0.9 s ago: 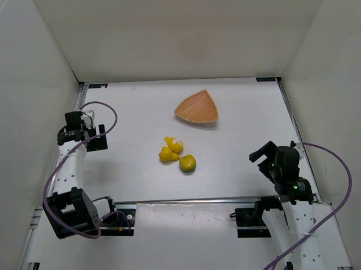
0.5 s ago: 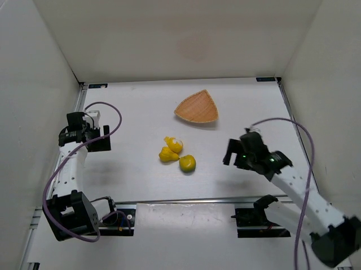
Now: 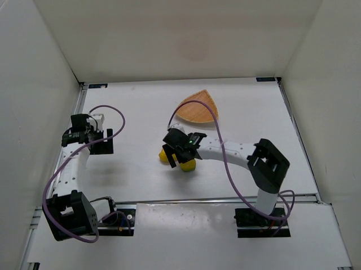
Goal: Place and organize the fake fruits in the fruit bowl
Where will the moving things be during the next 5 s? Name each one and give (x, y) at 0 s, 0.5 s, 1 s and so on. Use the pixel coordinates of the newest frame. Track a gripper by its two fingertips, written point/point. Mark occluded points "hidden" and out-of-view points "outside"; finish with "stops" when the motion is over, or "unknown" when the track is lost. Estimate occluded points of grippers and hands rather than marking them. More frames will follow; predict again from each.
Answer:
round yellow-green fruit: (187, 164) (187, 164) (200, 122) (201, 106) (201, 106) (201, 106) (201, 106) (201, 106) (201, 106) hidden (201, 106)
yellow pear with stem: (169, 155) (169, 155) (169, 155) (169, 155) (169, 155) (166, 158) (185, 121) (188, 108) (190, 105) stops
robot's left gripper: (93, 152)/(112, 151) (96, 151)/(115, 151) (106, 147)/(124, 153) (142, 140)/(155, 153) (161, 148)/(170, 162) (161, 153)/(168, 163) (171, 119)/(178, 130) (182, 98)/(192, 103) (182, 102)/(195, 109) (126, 75)/(146, 81) (99, 131)/(118, 137)
robot's right gripper: (175, 162)/(192, 154) (181, 165)/(192, 159) (193, 126)/(203, 125) (197, 101)/(213, 104) (205, 92)/(223, 96) (215, 105)/(234, 109) (230, 114)/(248, 122) (246, 115)/(264, 124) (248, 114)/(268, 122) (187, 132)/(204, 126) (161, 143)/(176, 138)

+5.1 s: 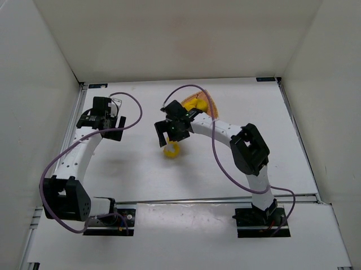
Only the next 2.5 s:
yellow fruit with white patch: (171, 148) (171, 148) (184, 127) (206, 110) (204, 114) (204, 114)
robot's left gripper: (98, 132)/(117, 137) (99, 132)/(118, 136) (100, 134)/(119, 137) (101, 136)/(119, 140) (100, 132)/(119, 134) (92, 130)/(112, 130)
robot's right gripper: (161, 145)/(177, 140) (165, 152)/(175, 148) (181, 114)/(193, 113) (199, 108)/(214, 110) (226, 97)/(246, 102) (258, 147)/(276, 160)

